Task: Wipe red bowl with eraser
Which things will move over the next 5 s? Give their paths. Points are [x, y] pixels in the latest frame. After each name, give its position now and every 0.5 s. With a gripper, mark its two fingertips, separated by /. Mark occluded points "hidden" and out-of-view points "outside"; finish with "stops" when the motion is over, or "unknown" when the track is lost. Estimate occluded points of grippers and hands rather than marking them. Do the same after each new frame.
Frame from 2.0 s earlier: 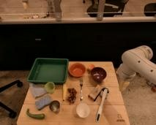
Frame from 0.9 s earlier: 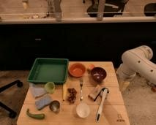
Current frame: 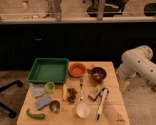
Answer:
robot's right gripper: [121, 90]/[116, 73] [121, 90]/[116, 73] [118, 92]/[111, 75] [116, 94]/[105, 77] [112, 96]/[99, 82] [106, 98]/[92, 85] [100, 98]/[87, 86] [100, 97]/[88, 85] [100, 97]/[89, 85] [100, 99]/[89, 86] [100, 99]/[88, 87]

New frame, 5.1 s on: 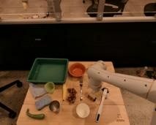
beige and black eraser: [95, 93] [95, 93] [95, 92] [95, 92] [95, 92] [94, 91] [93, 90] [88, 84] [83, 77] [82, 73] [82, 72]
robot's right gripper: [99, 100]/[87, 88] [97, 101]/[85, 90] [95, 100]/[85, 92] [92, 96]/[90, 94] [91, 94]/[90, 93] [89, 93]/[89, 93] [90, 92]/[89, 92] [84, 88]/[83, 87] [78, 80]/[77, 80] [77, 78]/[76, 77] [77, 77]/[77, 76]

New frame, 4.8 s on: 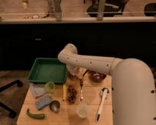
beige and black eraser: [81, 72] [82, 72] [81, 70] [78, 70] [78, 72] [79, 70] [80, 68] [75, 69] [75, 69] [79, 69] [78, 68]
robot's right gripper: [77, 77]/[76, 76] [78, 76]/[77, 76] [76, 74]/[75, 74] [74, 74]/[73, 74] [73, 76]/[73, 76] [79, 75]/[78, 74] [77, 72]/[76, 72] [71, 72]/[70, 72] [72, 75]/[71, 75] [77, 74]/[76, 74] [75, 72]/[74, 72]

